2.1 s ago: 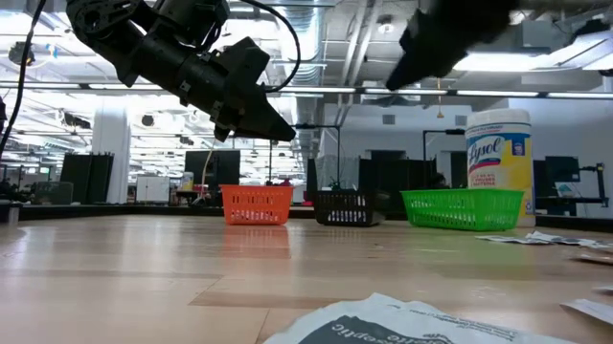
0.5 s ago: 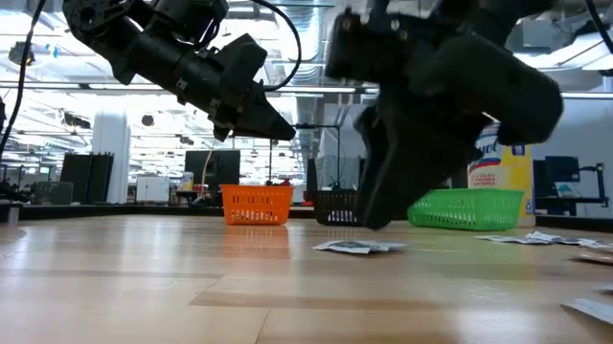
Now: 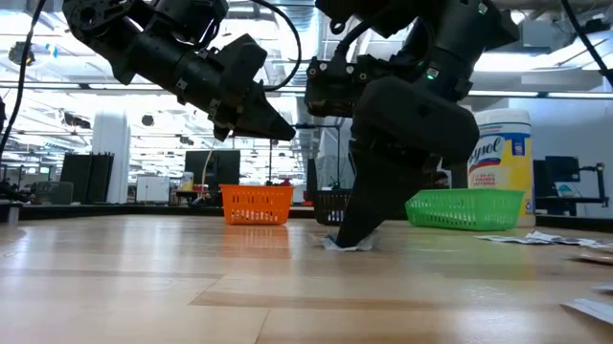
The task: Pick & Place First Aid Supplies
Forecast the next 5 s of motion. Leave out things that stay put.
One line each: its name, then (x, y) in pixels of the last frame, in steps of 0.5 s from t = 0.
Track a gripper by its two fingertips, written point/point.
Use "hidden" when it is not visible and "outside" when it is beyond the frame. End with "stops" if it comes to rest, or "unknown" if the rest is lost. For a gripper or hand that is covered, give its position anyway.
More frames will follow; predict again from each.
white antiseptic wipe packet: (346, 243) (353, 187) (343, 150) (314, 140) (305, 133) (307, 135) (305, 135) (305, 133) (304, 127) (300, 121) (295, 115)
white antiseptic wipe packet: (351, 242) (357, 187) (346, 152) (317, 142) (308, 135) (309, 137) (308, 137) (307, 136) (308, 133) (306, 127) (302, 122)
robot's left gripper: (292, 140)/(294, 139) (292, 140)/(294, 139) (292, 140)/(294, 139) (296, 137)/(297, 135) (297, 135)/(298, 133) (294, 139)/(297, 135) (291, 139)/(298, 133) (295, 135)/(296, 134) (295, 137)/(295, 137) (285, 131)/(285, 130) (280, 126)/(280, 126)
robot's right gripper: (350, 269)/(350, 263) (359, 174)/(359, 173) (341, 151)/(341, 150) (311, 128)/(311, 128) (298, 116)/(299, 116) (304, 120)/(304, 120) (300, 120)/(300, 120) (299, 118)/(299, 119) (307, 127)/(313, 128) (316, 127)/(318, 134) (318, 118)/(317, 127)

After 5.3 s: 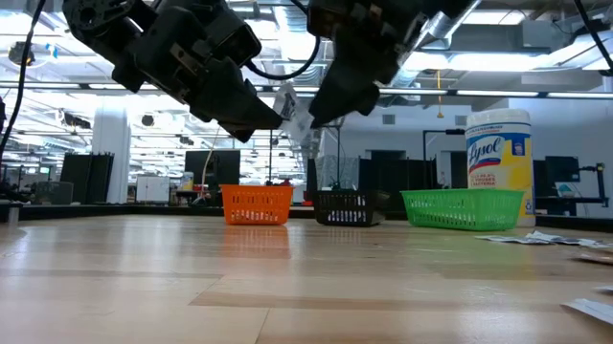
white antiseptic wipe packet: (292, 112) (297, 118) (303, 125) (304, 128) (303, 129) (304, 129) stops
white antiseptic wipe packet: (300, 118) (305, 124) (310, 130) (311, 132) (310, 133) (312, 133) (312, 133) (315, 132) (315, 132) (315, 134) (316, 138)
robot's left gripper: (280, 128)/(280, 128) (282, 129)/(281, 129) (287, 139)/(287, 139) (288, 140)/(288, 139) (288, 139)/(288, 138) (288, 139)/(288, 139) (290, 136)/(290, 136) (292, 134)/(292, 134) (291, 135)/(291, 135) (289, 140)/(289, 139) (289, 142)/(289, 141)
robot's right gripper: (315, 114)/(314, 124) (305, 113)/(306, 123) (333, 139)/(333, 139) (345, 149)/(346, 150) (321, 130)/(323, 137) (352, 148)/(349, 157) (299, 110)/(299, 126) (293, 136)/(293, 138) (291, 132)/(292, 136) (291, 136)/(293, 141) (307, 148)/(307, 148)

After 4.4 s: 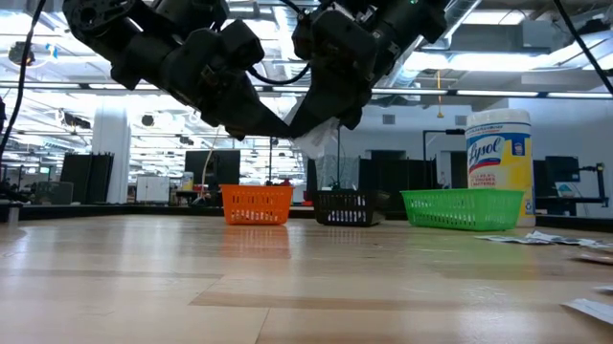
white antiseptic wipe packet: (306, 130) (306, 132) (309, 133) (310, 133) (310, 134) (311, 136) (313, 131) (317, 120) (322, 109) (339, 118) (349, 148)
white antiseptic wipe packet: (315, 133) (313, 137) (327, 141) hidden hidden hidden hidden hidden hidden hidden hidden
robot's left gripper: (290, 137)/(290, 137) (289, 141)/(288, 141) (289, 142)/(289, 141) (289, 141)/(289, 141) (290, 141)/(290, 141) (289, 143)/(289, 143) (290, 142)/(290, 142) (299, 124)/(299, 124) (303, 114)/(303, 114) (303, 117)/(303, 114) (302, 120)/(302, 117)
robot's right gripper: (291, 136)/(293, 140) (305, 147)/(305, 147) (336, 168)/(336, 168) (341, 168)/(341, 168) (339, 169)/(339, 169) (344, 136)/(344, 137) (342, 111)/(342, 116) (327, 100)/(329, 111) (324, 103)/(324, 104) (335, 114)/(335, 115) (356, 146)/(356, 146)

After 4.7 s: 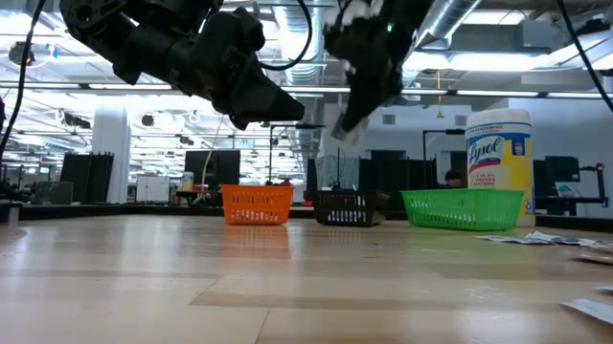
white antiseptic wipe packet: (349, 128) (349, 161) (350, 193) (351, 208) stops
white antiseptic wipe packet: (553, 238) (553, 238) (553, 238) (553, 238) (553, 238) (553, 238) (555, 237) (550, 231) (482, 197) (379, 160) hidden
robot's right gripper: (346, 128)/(346, 128) (354, 157)/(355, 158) (359, 180)/(361, 181) (384, 100)/(383, 105) (501, 136)/(496, 142) (546, 222)/(548, 222) (533, 231)/(536, 231) (543, 246)/(544, 246) (484, 199)/(484, 199) (356, 129)/(356, 129) (351, 165)/(355, 165)

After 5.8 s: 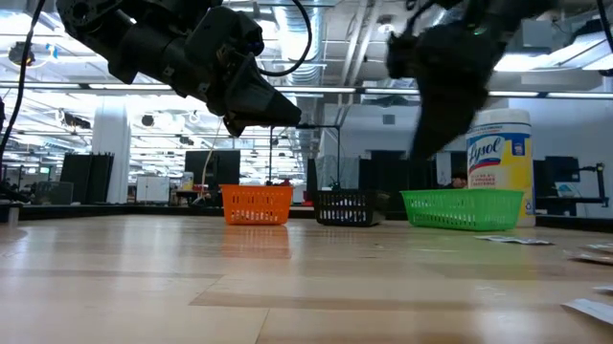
white packet with dark label: (512, 240) (509, 239) (505, 238) (502, 230) (480, 174) (456, 154) (386, 150) (305, 136) hidden hidden hidden
robot's left gripper: (299, 124)/(299, 120) (299, 124)/(299, 120) (299, 124)/(299, 120) (299, 124)/(299, 120) (299, 124)/(299, 120) (299, 124)/(299, 120) (300, 123)/(300, 119) (306, 106)/(306, 102) stops
robot's right gripper: (406, 158)/(409, 164) (508, 218)/(515, 218) (507, 250)/(517, 246) (514, 248)/(514, 248) (468, 146)/(468, 146) (466, 158)/(466, 158) (379, 137)/(379, 137) (296, 140)/(296, 141) (271, 156)/(275, 157) (285, 129)/(288, 130) (391, 91)/(392, 96)

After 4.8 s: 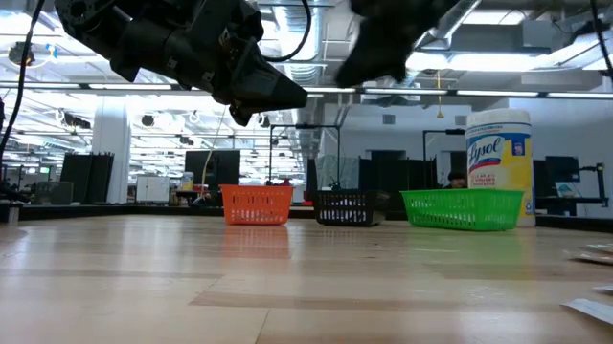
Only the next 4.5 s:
orange and white sachet: (596, 258) (596, 258) (596, 258) (599, 257) (519, 222) (440, 187) (381, 165) (368, 161) (364, 160) (352, 168)
robot's left gripper: (306, 106)/(306, 101) (307, 104)/(307, 99) (308, 105)/(308, 100) (309, 105)/(309, 100) (309, 105)/(309, 100) (298, 98)/(295, 89) (330, 149)/(331, 141) (342, 152)/(344, 144) (342, 153)/(344, 146) (342, 153)/(342, 153)
robot's right gripper: (331, 84)/(333, 87) (494, 131)/(494, 136) outside/(611, 248) outside (570, 255)/(569, 255) (450, 189)/(450, 189) (372, 163)/(372, 163) (354, 156)/(354, 156) (354, 156)/(354, 156) (342, 147)/(342, 147)

